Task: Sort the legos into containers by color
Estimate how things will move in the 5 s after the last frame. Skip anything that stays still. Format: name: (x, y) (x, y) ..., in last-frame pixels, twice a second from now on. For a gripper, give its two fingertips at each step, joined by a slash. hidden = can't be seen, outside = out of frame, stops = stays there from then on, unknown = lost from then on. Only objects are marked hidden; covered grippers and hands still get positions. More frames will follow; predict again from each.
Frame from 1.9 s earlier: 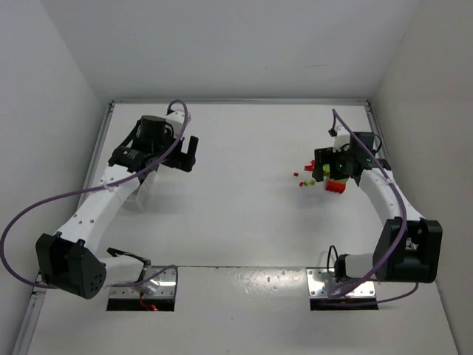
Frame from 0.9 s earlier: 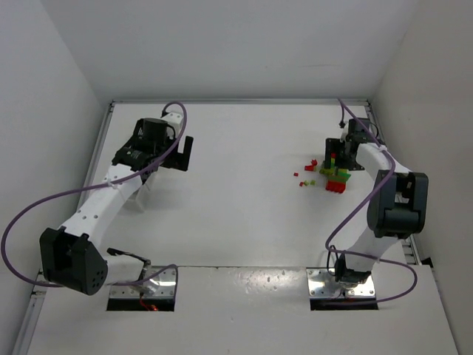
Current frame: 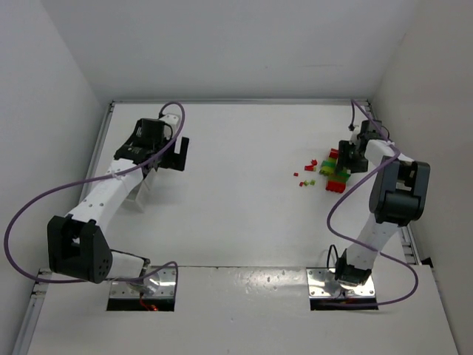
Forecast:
red lego brick: hidden hidden (314, 164) (276, 185) (260, 187) (264, 181) (283, 173) (281, 177) (282, 180) stops
green lego brick: hidden hidden (316, 170) (280, 189) (265, 192) (268, 185) (287, 177) (285, 182) (285, 184) stops
lime lego brick: (342, 172) (342, 171) (320, 174) (283, 193) (269, 196) (272, 189) (290, 182) (288, 186) (288, 188) stops
green scalloped lego piece: (341, 176) (342, 175) (323, 178) (287, 196) (273, 199) (276, 193) (292, 186) (291, 190) (292, 192) stops
red, brown and green lego stack: (336, 185) (338, 185) (326, 188) (295, 205) (282, 207) (284, 201) (299, 195) (299, 199) (300, 201) stops
robot's left gripper: (157, 157)/(182, 162) (156, 158)/(181, 164) (168, 164)/(184, 174) (216, 176)/(221, 188) (249, 170)/(253, 175) (259, 166)/(260, 168) (279, 162)/(280, 164) (283, 168)/(284, 170) (280, 174)/(281, 177) (278, 173)/(278, 176) (278, 180)/(278, 183)
robot's right gripper: (337, 170)/(351, 172) (338, 171)/(346, 172) (320, 172)/(326, 170) (275, 196)/(277, 192) (267, 199)/(267, 197) (273, 186)/(275, 186) (288, 183)/(289, 183) (288, 185)/(290, 185) (289, 187)/(291, 187) stops

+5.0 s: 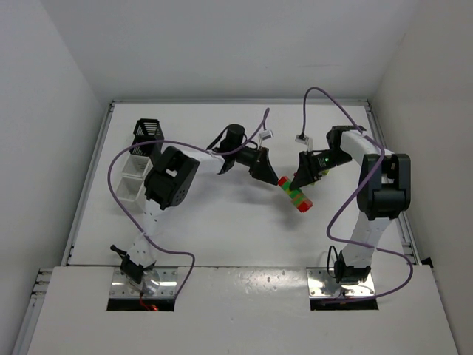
red lego brick: (284, 181) (285, 181) (282, 170) (279, 169) (281, 168) (287, 174) (287, 173) (277, 155) (189, 104) (158, 111) (147, 130)
green lego brick: (287, 186) (287, 186) (285, 175) (282, 175) (284, 174) (290, 179) hidden hidden hidden hidden hidden
lime lego brick: (290, 190) (290, 190) (296, 198) (299, 186) (290, 180) (286, 183) stops
green scalloped lego piece: (294, 194) (294, 194) (299, 202) (302, 190) (295, 181) stops
red, brown and green lego stack: (302, 203) (302, 203) (303, 212) (305, 201) (301, 191) stops
tiny lime lego piece: (312, 182) (312, 182) hidden hidden (335, 181) (361, 183) hidden hidden hidden hidden hidden
tiny lime lego piece: hidden hidden hidden hidden (318, 181) (333, 178) stops
robot's left gripper: (279, 181)/(278, 184) (284, 184)/(283, 186) (280, 171)/(281, 172) (277, 168)/(279, 170) (280, 168)/(282, 170) (286, 175)/(287, 176) (288, 171)/(289, 173) (274, 153)/(276, 154) (192, 105)/(197, 105) (145, 111)/(153, 110) (143, 128)/(151, 128)
robot's right gripper: (290, 189)/(292, 188) (290, 189)/(292, 189) (296, 197)/(298, 197) (301, 190)/(306, 189) (301, 173)/(307, 170) (291, 180)/(295, 175) (283, 182)/(285, 179) (284, 185)/(286, 182) (288, 181)/(291, 178) (258, 141)/(261, 137) (248, 138)/(251, 134)

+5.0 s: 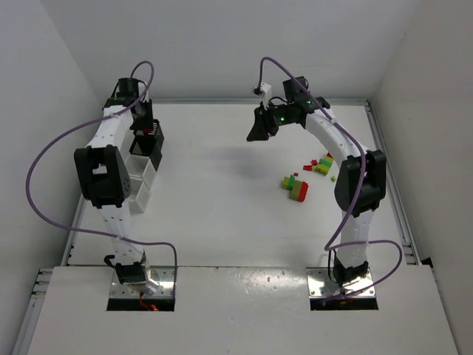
green lego brick: hidden hidden (234, 149) (228, 147) (204, 138) (146, 133) (145, 145) (145, 152) hidden hidden hidden
red, brown and green lego stack: (299, 191) (299, 191) (299, 191) (299, 191) (299, 191) (299, 191) (299, 191) (299, 191) (299, 191) (299, 191) (290, 185)
robot's left gripper: (143, 128)/(151, 128) (147, 117)/(161, 113) (227, 150)/(230, 147) (229, 153)/(229, 152) (209, 142)/(209, 140) (148, 134)/(153, 133) (134, 141)/(140, 141) (132, 143)/(145, 143) (161, 134)/(174, 136) (168, 132)/(180, 134) (190, 149)/(200, 148)
robot's right gripper: (248, 138)/(251, 134) (243, 142)/(246, 135) (227, 152)/(228, 143) (222, 154)/(223, 144) (227, 161)/(233, 134) (270, 158)/(284, 141) (294, 190)/(308, 174) (295, 193)/(308, 176) (294, 200)/(306, 183) (295, 200)/(306, 180) (296, 200)/(301, 188)

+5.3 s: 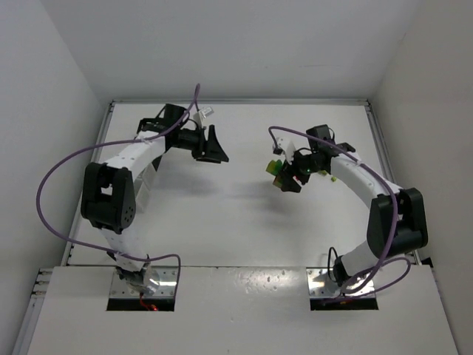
lime lego brick: (271, 166) (256, 169) (245, 172) (245, 172) (234, 161) (226, 164) (227, 172) (231, 176) (232, 178) (231, 176) (222, 165)
green scalloped lego piece: (277, 167) (262, 168) (251, 169) (251, 169) (240, 159) (233, 162) (233, 171) (238, 175) (238, 179) (239, 184) (250, 189)
red, brown and green lego stack: (283, 180) (268, 182) (258, 183) (257, 184) (271, 201) (277, 207) stops
robot's left gripper: (221, 161)/(228, 159) (239, 166)/(245, 162) (244, 168)/(249, 165) (247, 169)/(250, 167) (233, 157)/(236, 155) (228, 162)/(231, 161) (227, 167)/(230, 167) (235, 172)/(236, 174) (237, 177)/(238, 178) (237, 176)/(237, 178) (225, 156)/(226, 159)
robot's right gripper: (282, 189)/(287, 175) (263, 197)/(267, 183) (258, 191)/(262, 177) (258, 191)/(262, 176) (270, 207)/(275, 192) (277, 215)/(285, 201) (253, 184)/(257, 170) (241, 182)/(242, 174) (237, 180)/(238, 174) (238, 180)/(238, 177) (248, 191)/(249, 187)

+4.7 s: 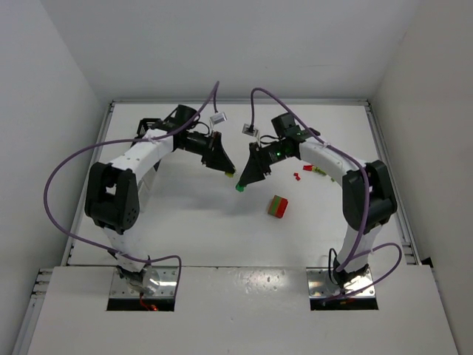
lime lego brick: (230, 173) (215, 158) (192, 141) (175, 136) (134, 150) (126, 174) (129, 183) (131, 197) stops
green scalloped lego piece: (240, 186) (260, 191) (264, 169) (262, 167) (254, 163) (235, 163) (226, 155) (204, 144) (197, 142) stops
robot's left gripper: (234, 169)/(234, 170) (217, 152)/(220, 155) (192, 138)/(198, 139) (172, 129)/(179, 130) (131, 147)/(139, 147) (126, 171)/(133, 172) (125, 178)/(135, 180) (133, 169)/(146, 173) (175, 147)/(188, 154) (182, 141)/(196, 149) (193, 140)/(202, 146)
robot's right gripper: (240, 183)/(240, 180) (259, 188)/(262, 183) (264, 165)/(268, 160) (262, 165)/(265, 160) (254, 160)/(257, 155) (234, 158)/(237, 154) (225, 151)/(228, 147) (205, 140)/(207, 139) (197, 138)/(199, 140) stops

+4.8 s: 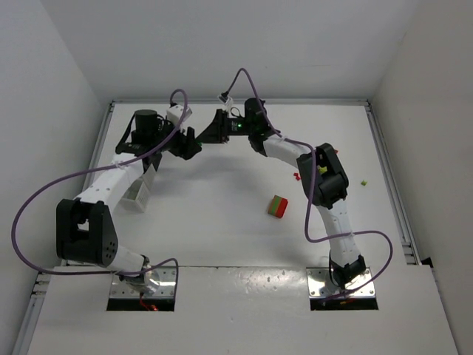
green scalloped lego piece: (197, 143) (197, 143) (149, 119) (146, 132) (146, 146) (147, 153) hidden hidden hidden hidden hidden
red, brown and green lego stack: (278, 206) (278, 206) (278, 206) (278, 206) (278, 206) (278, 206) (278, 206) (278, 206) (265, 191) (234, 173) (225, 173)
robot's left gripper: (190, 140)/(202, 148) (196, 142)/(202, 146) (147, 127)/(155, 130) (136, 152)/(143, 153) (134, 145)/(148, 147) (142, 125)/(159, 129) (155, 136)/(177, 143) (151, 137)/(175, 142) (168, 145)/(185, 150) (206, 165)/(215, 163) (214, 165)/(221, 162)
robot's right gripper: (195, 140)/(197, 141) (195, 139)/(197, 140) (224, 131)/(233, 128) (256, 158)/(266, 147) (268, 166)/(278, 155) (278, 186)/(283, 175) (275, 214)/(284, 196) (277, 215)/(287, 198) (274, 213)/(280, 201) (233, 176)/(238, 163) (226, 182)/(232, 169)

